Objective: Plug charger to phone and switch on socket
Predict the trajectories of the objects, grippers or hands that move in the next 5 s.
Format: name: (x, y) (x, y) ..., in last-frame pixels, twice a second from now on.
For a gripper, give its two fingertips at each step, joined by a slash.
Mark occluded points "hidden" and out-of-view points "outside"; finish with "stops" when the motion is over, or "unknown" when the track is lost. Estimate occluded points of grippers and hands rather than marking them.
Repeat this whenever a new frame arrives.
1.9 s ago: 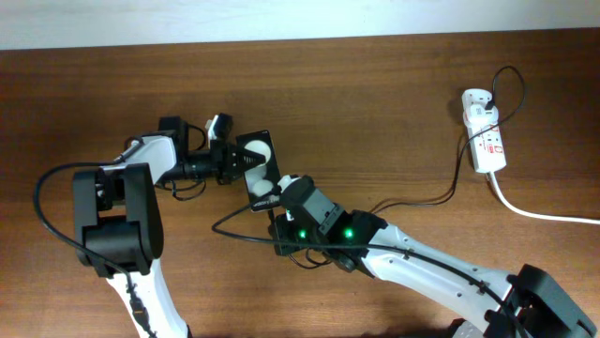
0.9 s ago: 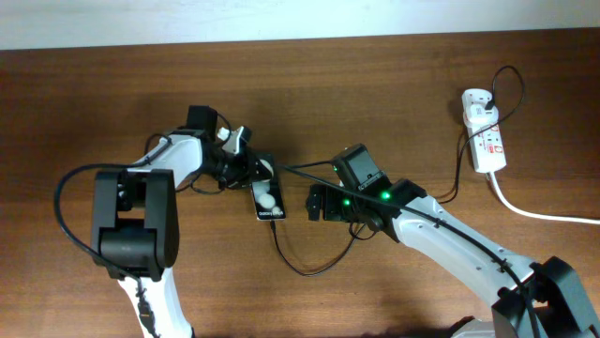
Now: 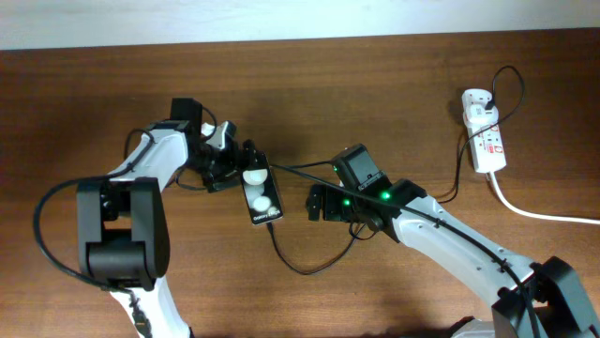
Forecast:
black Galaxy phone: (260, 189) (260, 189) (262, 189) (274, 188) stops
robot's left gripper: (240, 183)/(269, 167) (257, 180)/(278, 173) (235, 181)/(259, 170) (240, 180)/(274, 170) (207, 181)/(240, 164) stops
robot's right gripper: (308, 204)/(348, 206) (308, 204)/(348, 207) (308, 204)/(348, 207) (308, 204)/(348, 207) (308, 204)/(348, 206) (455, 129)/(496, 158) (511, 135)/(542, 168) (504, 132)/(531, 164) (497, 128)/(522, 159) stops

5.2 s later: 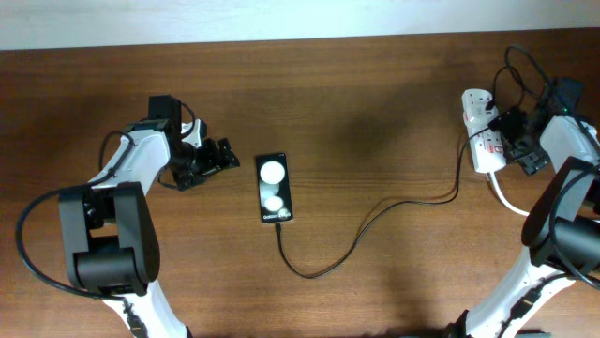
robot's left gripper: (205, 181)/(239, 165) (205, 181)/(238, 165) (205, 181)/(239, 165) (205, 181)/(239, 165) (205, 181)/(239, 165) (205, 181)/(239, 165) (205, 181)/(239, 165) (205, 181)/(238, 165) (205, 181)/(239, 165) (179, 141)/(219, 128) (188, 201)/(227, 198)
robot's right gripper: (495, 128)/(521, 160) (494, 128)/(518, 160) (491, 129)/(514, 162) (496, 153)/(517, 189) (466, 134)/(502, 156) (464, 137)/(507, 153) stops

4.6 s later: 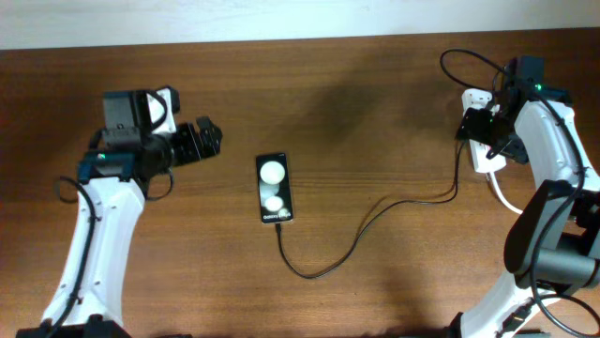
robot's left gripper: (179, 146)/(219, 134) (187, 213)/(226, 208) (168, 235)/(210, 226) (148, 215)/(200, 214) stops
robot's right gripper: (464, 138)/(507, 153) (464, 138)/(507, 153) (464, 138)/(507, 153) (464, 138)/(507, 153) (464, 138)/(507, 153) (464, 138)/(507, 153) (547, 94)/outside (459, 158)/(506, 173) (421, 211)/(464, 216) (424, 211)/(469, 213) (433, 203)/(485, 200)

